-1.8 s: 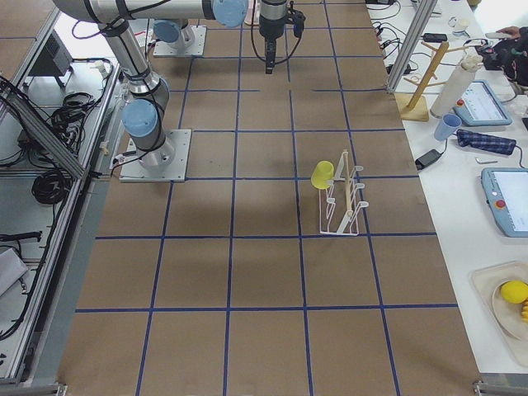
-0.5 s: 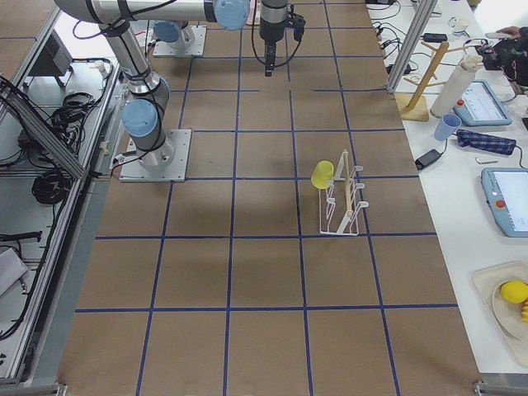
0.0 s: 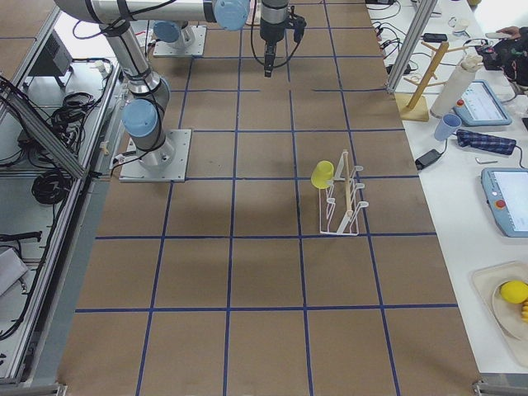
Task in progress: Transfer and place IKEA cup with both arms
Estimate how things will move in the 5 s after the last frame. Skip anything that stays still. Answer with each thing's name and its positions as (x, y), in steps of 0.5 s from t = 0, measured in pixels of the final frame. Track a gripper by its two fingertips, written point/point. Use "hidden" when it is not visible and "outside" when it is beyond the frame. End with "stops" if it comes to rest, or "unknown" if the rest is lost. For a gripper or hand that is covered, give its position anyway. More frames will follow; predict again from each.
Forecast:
robot's right gripper: (270, 60)/(268, 77) (279, 73)/(277, 92) (293, 101)/(295, 121) (305, 133)/(312, 154) (312, 153)/(322, 173) (313, 158)/(322, 178) (314, 158)/(324, 178) (317, 161)/(327, 181) stops

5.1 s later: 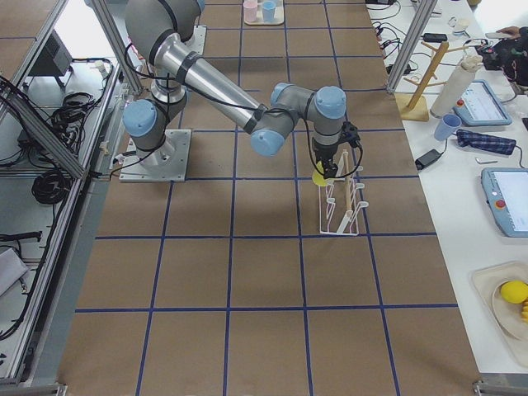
yellow cup: (323, 172) (322, 168) (318, 154) (313, 136) (308, 118) hidden hidden hidden hidden hidden hidden
robot's right gripper: (320, 164)/(327, 178) (319, 158)/(326, 172) (317, 154)/(324, 168) (315, 143)/(323, 156) (304, 111)/(312, 125) (299, 58)/(304, 74) (288, 15)/(291, 32) outside/(288, 5) outside stops

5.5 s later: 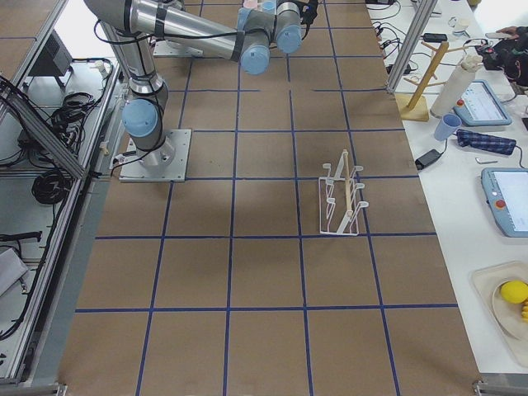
robot's left gripper: outside outside outside outside outside outside outside outside outside outside (274, 1)/(274, 1)
robot's right gripper: outside outside outside outside outside outside/(297, 6) outside/(293, 24) (291, 19)/(282, 44) (279, 41)/(271, 61) (280, 56)/(273, 72) (276, 61)/(275, 78)

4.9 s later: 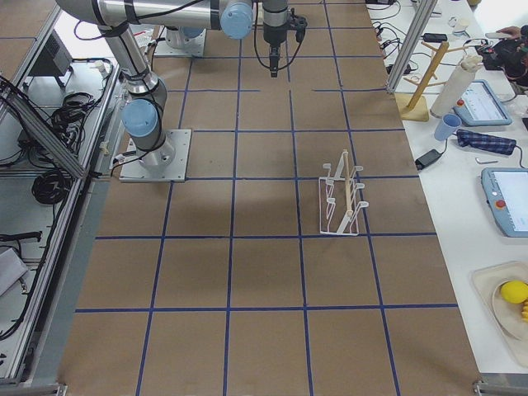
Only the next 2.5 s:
robot's left gripper: (274, 1)/(274, 1) outside outside outside outside outside

